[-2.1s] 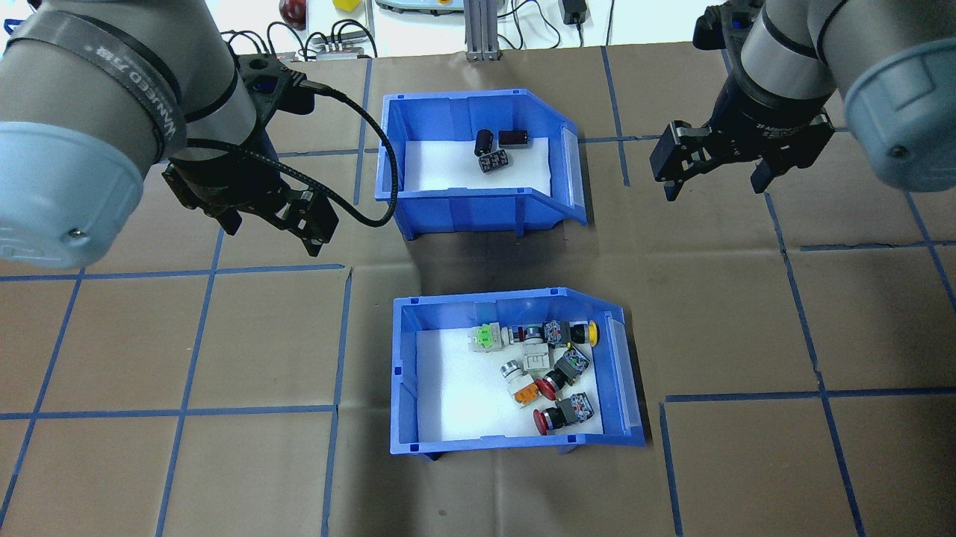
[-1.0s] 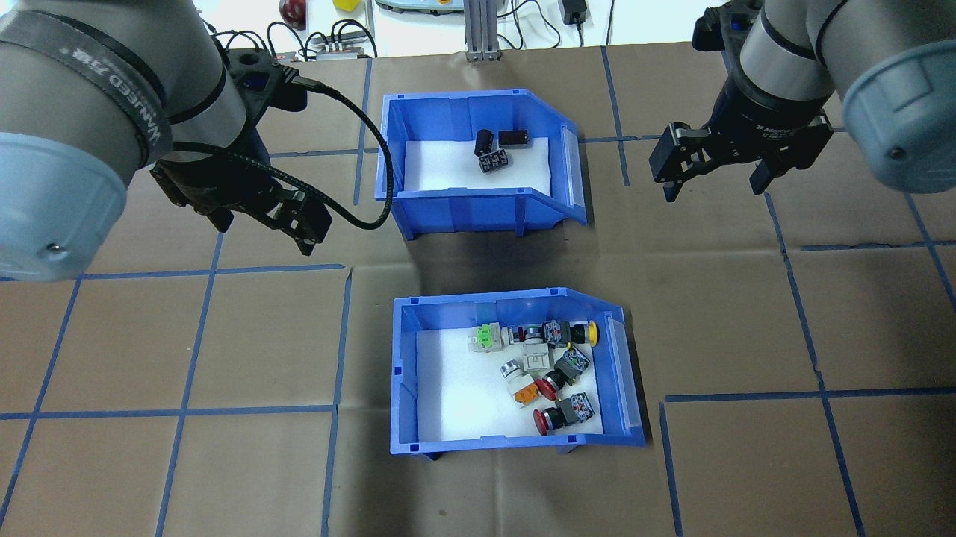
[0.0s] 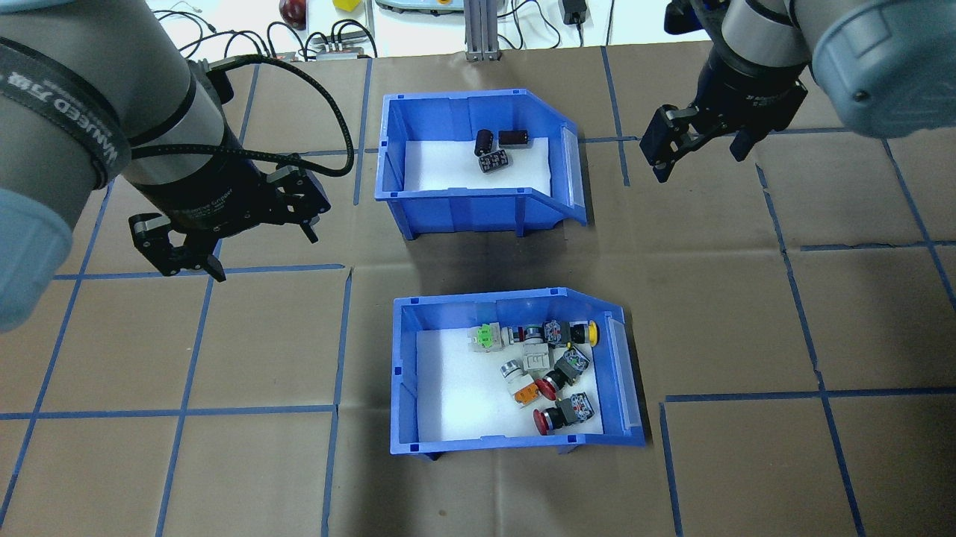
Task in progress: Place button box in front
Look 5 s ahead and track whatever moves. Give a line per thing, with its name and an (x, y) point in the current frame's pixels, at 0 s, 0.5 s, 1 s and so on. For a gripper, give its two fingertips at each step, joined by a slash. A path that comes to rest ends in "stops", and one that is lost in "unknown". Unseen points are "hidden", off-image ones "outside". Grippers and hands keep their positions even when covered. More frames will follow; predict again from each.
blue bin with push buttons: (515, 371) (515, 371) (515, 371) (515, 371) (515, 371) (515, 371) (515, 371) (511, 356) (487, 330) (428, 277) (417, 197)
blue bin with black capacitors: (481, 163) (481, 163) (481, 163) (481, 163) (481, 163) (481, 163) (480, 161) (506, 135) (569, 93) (695, 67) (779, 91)
robot's left gripper: (223, 273)/(308, 238) (231, 357)/(295, 290) (276, 421)/(316, 343) (344, 447)/(367, 369) (428, 450)/(439, 378) (477, 460)/(483, 389) (489, 466)/(492, 407) (512, 417)/(512, 417) (495, 411)/(495, 410) (394, 353)/(394, 353) (400, 241)/(400, 241)
robot's right gripper: (660, 175)/(732, 155) (600, 143)/(651, 107) (523, 170)/(544, 119) (481, 191)/(485, 138) (461, 214)/(462, 165) (459, 216)/(460, 187) (460, 202)/(460, 199) (465, 185)/(465, 182) (549, 128)/(549, 125) (701, 89)/(700, 86) (788, 133)/(787, 129)

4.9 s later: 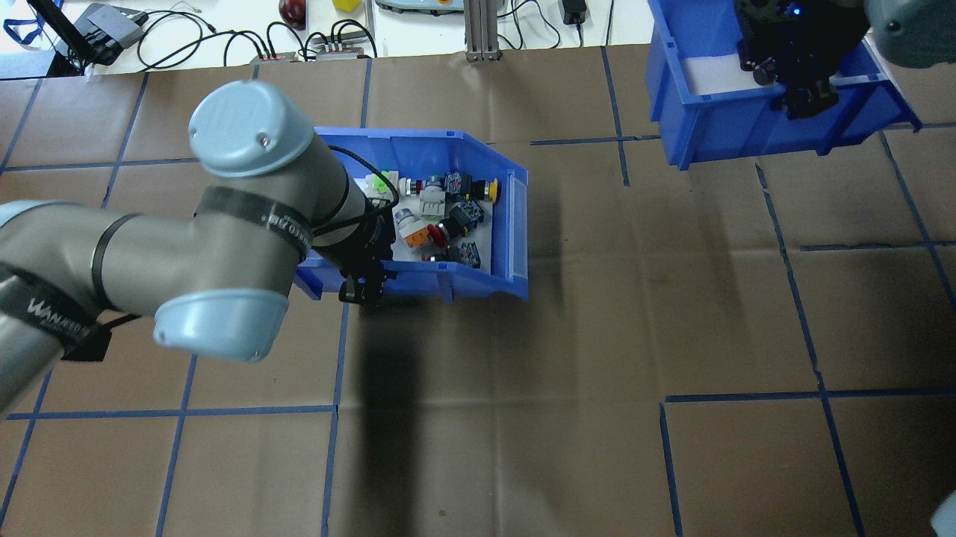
blue bin with push buttons: (406, 215) (446, 153) (471, 137) (476, 153) (474, 163) stops
blue bin with black capacitors: (775, 75) (787, 135) (794, 169) (796, 179) (795, 187) (786, 223) (755, 269) (702, 302) (623, 322) (562, 339) (555, 344)
robot's left gripper: (390, 276)/(390, 276) (432, 183)/(432, 183) (463, 175)/(463, 173) (467, 204)/(473, 170) (464, 207)/(473, 158) (397, 201)/(432, 153) (290, 176)/(364, 157) (241, 152)/(321, 167) (237, 139)/(312, 153) (234, 145)/(312, 147) (227, 147)/(307, 147)
robot's right gripper: (776, 113)/(775, 109) (795, 184)/(794, 180) (797, 224)/(796, 220) (799, 228)/(798, 224) (798, 235)/(797, 230) (791, 274)/(790, 269) (770, 338)/(769, 333) (691, 372)/(690, 365) (606, 396)/(606, 389) (546, 412)/(546, 405) (534, 426)/(534, 392)

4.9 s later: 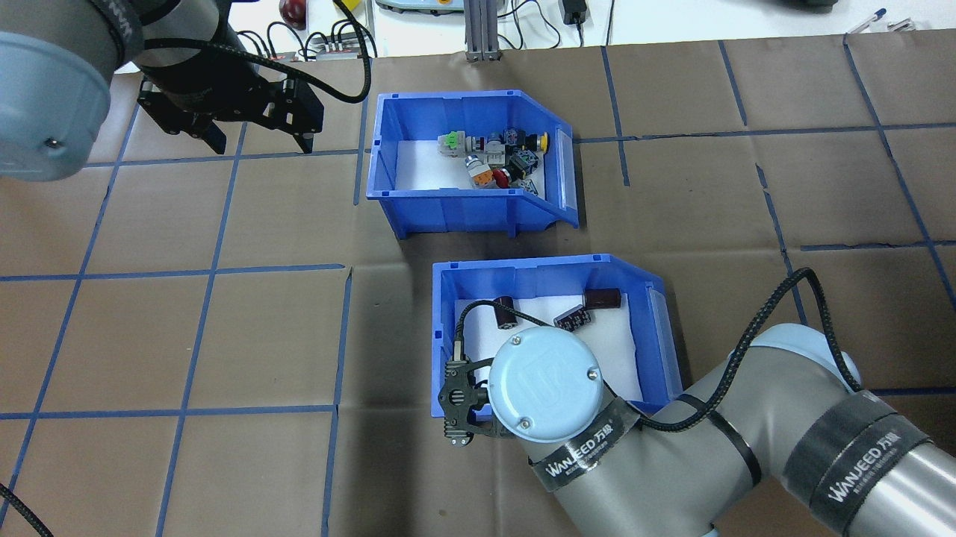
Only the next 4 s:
robot's left gripper: (227, 146)/(307, 146) (228, 152)/(307, 152) (228, 154)/(308, 154) (228, 154)/(308, 155) (228, 154)/(307, 155) (228, 155)/(307, 155) (228, 158)/(307, 159) (228, 167)/(308, 167) (228, 168)/(308, 169)
robot's right gripper: (536, 414)/(536, 404) (533, 445)/(533, 373) (533, 436)/(533, 362) (562, 398)/(567, 318) (639, 297)/(674, 231) (696, 235)/(762, 200) (691, 196)/(774, 192) stops

